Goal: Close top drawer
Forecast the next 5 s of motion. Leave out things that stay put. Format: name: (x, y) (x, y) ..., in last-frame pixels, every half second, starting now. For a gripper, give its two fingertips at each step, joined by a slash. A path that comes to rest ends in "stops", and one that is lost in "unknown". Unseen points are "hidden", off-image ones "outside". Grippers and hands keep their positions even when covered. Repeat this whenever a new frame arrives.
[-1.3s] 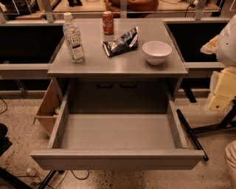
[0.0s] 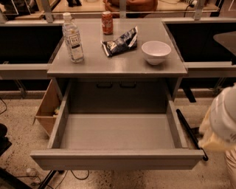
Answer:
grey top drawer: (118, 125) (118, 125) (118, 125) (118, 125) (118, 123) (118, 121) (118, 120) (118, 113) (118, 108) (118, 105) (117, 98)
yellow-fingered robot gripper: (200, 130)/(199, 144) (196, 165)/(195, 172) (189, 186)/(187, 188) (177, 180)/(174, 187) (169, 174)/(166, 181) (164, 168)/(163, 176) (161, 162)/(160, 169) (159, 156)/(158, 162) (159, 154)/(159, 160) (157, 140)/(156, 145) (155, 129)/(154, 134)

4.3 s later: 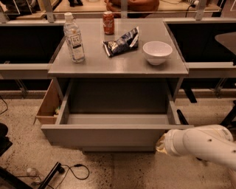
grey top drawer: (118, 108) (117, 100) (117, 95) (117, 91) (117, 89) (117, 89) (117, 87) (117, 85) stops
yellow-fingered robot gripper: (157, 144)/(156, 149) (155, 133)/(154, 137) (153, 123)/(152, 127) (152, 116)/(151, 119) (152, 114)/(151, 118) (151, 113)/(150, 118) (152, 106)/(152, 128) (153, 99)/(153, 135) (153, 99)/(152, 133) (156, 108)/(157, 126) (169, 109)/(167, 116)

